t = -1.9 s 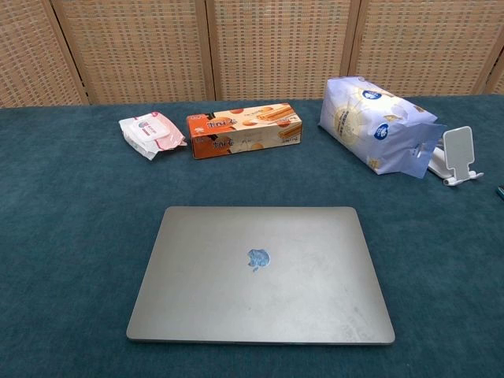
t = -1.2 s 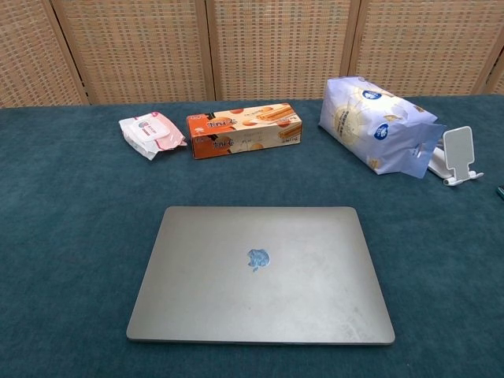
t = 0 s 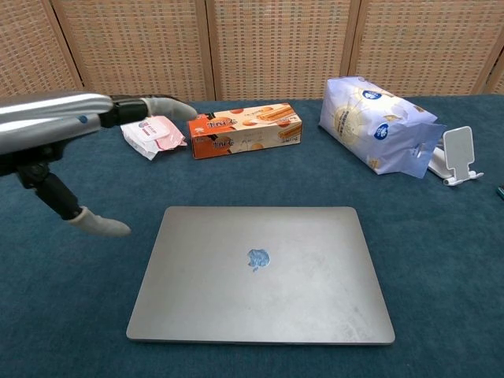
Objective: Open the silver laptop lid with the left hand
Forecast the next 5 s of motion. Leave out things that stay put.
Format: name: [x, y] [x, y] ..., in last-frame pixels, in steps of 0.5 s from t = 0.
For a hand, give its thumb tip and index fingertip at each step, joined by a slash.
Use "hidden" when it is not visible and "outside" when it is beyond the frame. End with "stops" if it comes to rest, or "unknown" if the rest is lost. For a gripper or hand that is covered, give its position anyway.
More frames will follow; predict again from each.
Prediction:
silver laptop: [261, 274] [261, 274] [261, 274] [261, 274] [261, 274] [261, 274] [261, 269] [263, 254] [265, 238] [266, 223] [266, 212]
left robot hand: [129, 231]/[196, 115] [212, 300]/[283, 186] [241, 345]/[308, 236] [257, 359]/[320, 254] [264, 355]/[323, 254] [266, 354]/[322, 256] [272, 347]/[325, 250] [274, 311]/[324, 232] [274, 269]/[322, 194] [275, 210]/[319, 142] [274, 175]/[315, 110]

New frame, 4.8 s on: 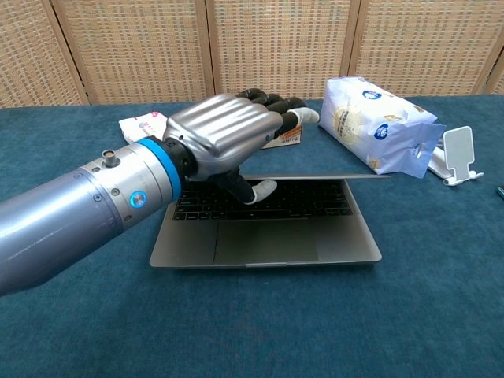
silver laptop: [266, 217] [266, 206] [266, 198] [266, 193] [266, 190] [266, 187] [266, 184] [265, 180] [264, 172] [263, 166] [262, 164]
left robot hand: [275, 184]/[317, 118] [272, 160]/[312, 97] [270, 143]/[309, 81] [269, 135]/[307, 74] [269, 130]/[307, 70] [269, 125]/[307, 67] [269, 120]/[305, 62] [267, 109]/[301, 50] [261, 88]/[292, 30] [249, 75]/[275, 20] [234, 77]/[256, 21]
right robot hand: outside outside [482, 243]/[417, 195] [446, 256]/[387, 209] [412, 275]/[361, 231] [397, 289]/[351, 247] [387, 296]/[343, 254] [387, 307]/[343, 264] [387, 308]/[343, 265] stops

